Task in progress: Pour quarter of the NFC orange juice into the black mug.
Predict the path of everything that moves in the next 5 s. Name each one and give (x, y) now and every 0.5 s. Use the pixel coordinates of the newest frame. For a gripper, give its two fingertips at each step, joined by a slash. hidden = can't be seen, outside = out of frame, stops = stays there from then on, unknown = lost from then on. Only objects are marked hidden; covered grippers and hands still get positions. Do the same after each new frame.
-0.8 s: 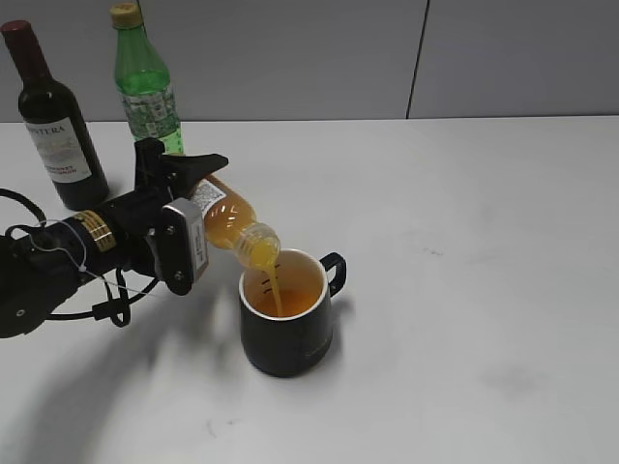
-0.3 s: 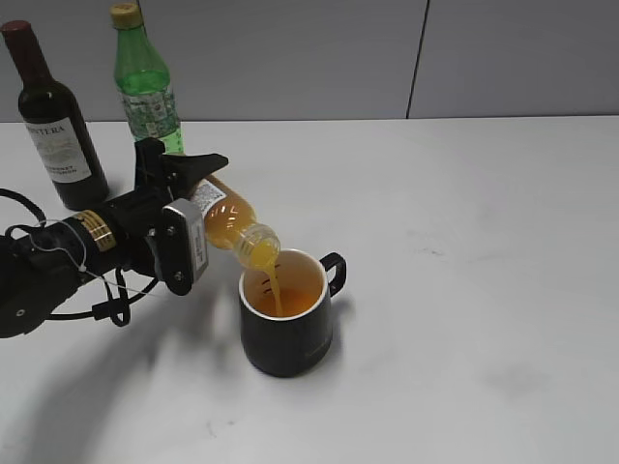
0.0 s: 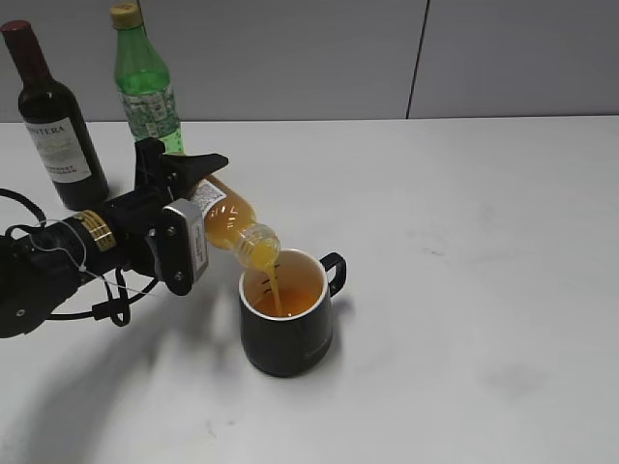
NFC orange juice bottle: (217, 209) (217, 209) (215, 200) (197, 167) (192, 168) (208, 162) (222, 162) (235, 162) stops
robot's left gripper: (226, 160)/(226, 196) (226, 160)/(226, 196) (222, 158)/(230, 198) (212, 163)/(240, 194) (213, 172)/(242, 194) (233, 160)/(261, 180) (255, 157)/(282, 176) (254, 167)/(281, 185) (248, 160)/(286, 185) (219, 185)/(261, 207) (160, 166)/(211, 189)

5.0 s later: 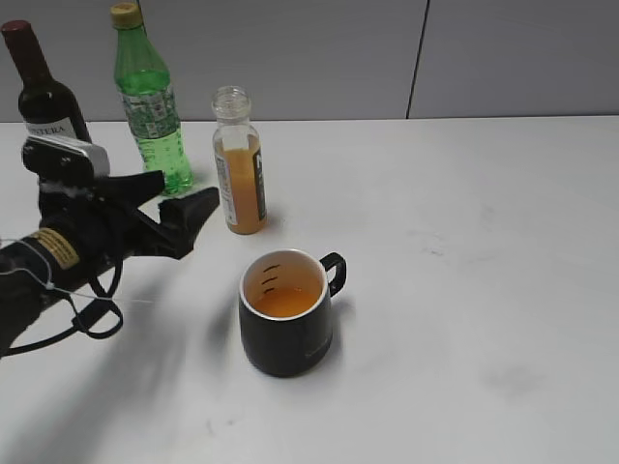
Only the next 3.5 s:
robot's left gripper: (167, 174)/(217, 197) (68, 196)/(127, 223) outside/(0, 315) outside stops

